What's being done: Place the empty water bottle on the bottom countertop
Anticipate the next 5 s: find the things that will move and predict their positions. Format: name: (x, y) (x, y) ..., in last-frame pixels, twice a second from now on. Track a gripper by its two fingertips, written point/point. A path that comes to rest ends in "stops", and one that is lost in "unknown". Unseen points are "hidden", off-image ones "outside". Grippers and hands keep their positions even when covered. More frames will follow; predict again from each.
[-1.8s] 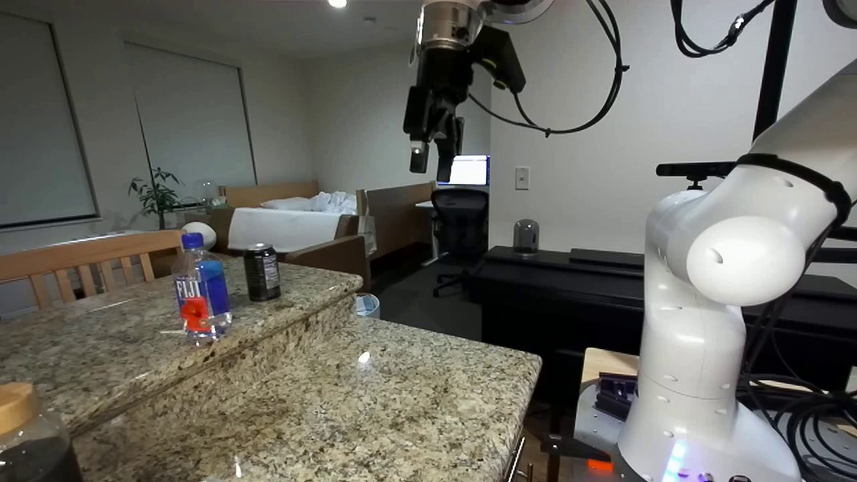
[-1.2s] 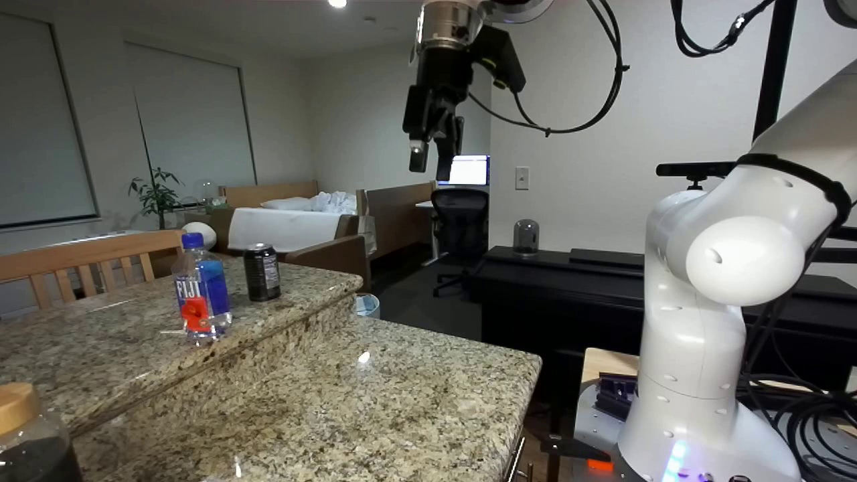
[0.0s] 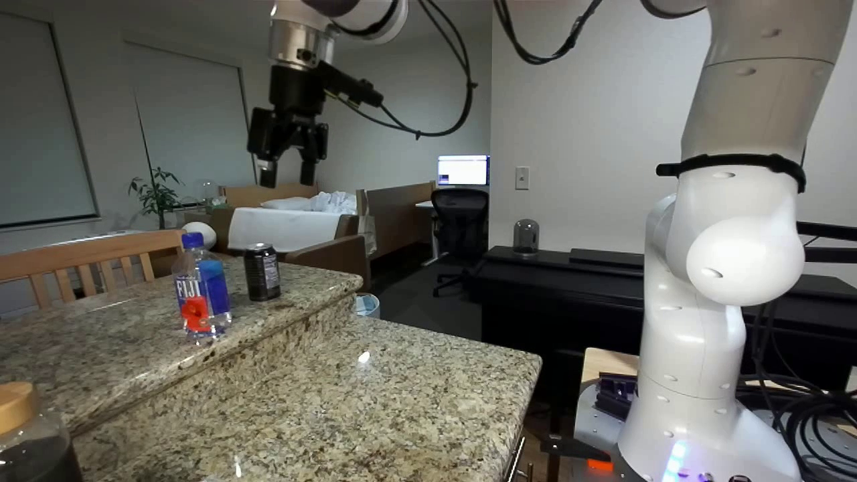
clear Fiji water bottle: (202, 292) (202, 292) (202, 292) (202, 292) (201, 292) (199, 292) (197, 292) (196, 288) (194, 283) (195, 269) (204, 240)
gripper: (305, 185)/(269, 188) (242, 202)/(200, 206) (212, 215)/(169, 225) (210, 221)/(167, 232) (216, 228)/(175, 239) (213, 239)/(179, 247) (203, 250)/(187, 254) (203, 250)/(187, 254) (200, 244)/(184, 247) (201, 227)/(184, 230) (209, 196)/(193, 198)

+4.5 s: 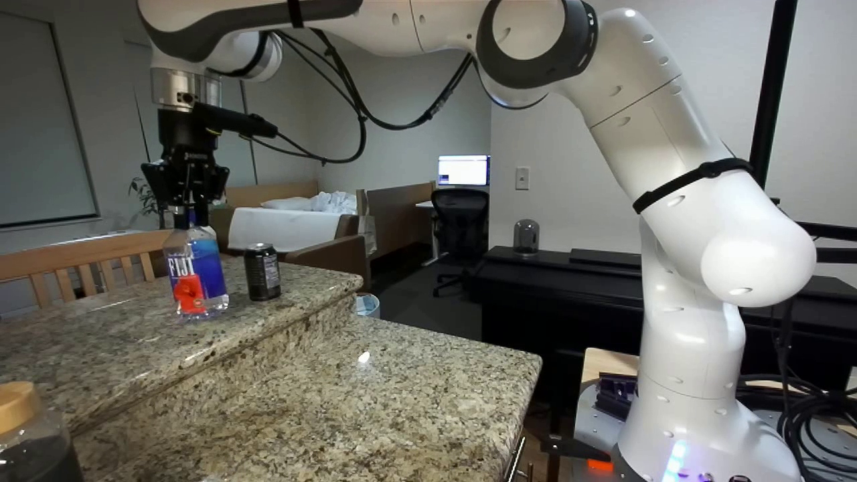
clear Fiji water bottle: (195, 268) (204, 238) (239, 226) (285, 239) (323, 268) (337, 293) (345, 304) (350, 303) (354, 303) (360, 315) (358, 337)
gripper: (201, 226)/(185, 229) (210, 194)/(193, 195) (244, 181)/(229, 182) (295, 193)/(281, 194) (329, 225)/(317, 228) (344, 255)/(332, 259) (356, 263)/(345, 266) (362, 257)/(351, 261) (365, 259)/(354, 263) (368, 271)/(357, 275) (365, 294)/(354, 299)

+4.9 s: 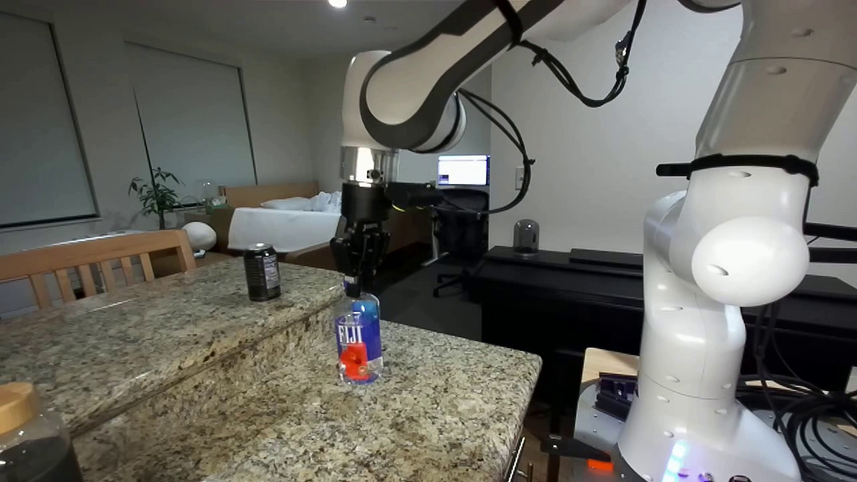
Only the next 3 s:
clear Fiji water bottle: (358, 335) (360, 354) (362, 362) stops
gripper: (365, 291)/(354, 297) (367, 308)/(357, 314) (369, 315)/(358, 322) (369, 311)/(352, 322) (372, 302)/(343, 318) (371, 305)/(340, 319) (368, 292)/(338, 305)

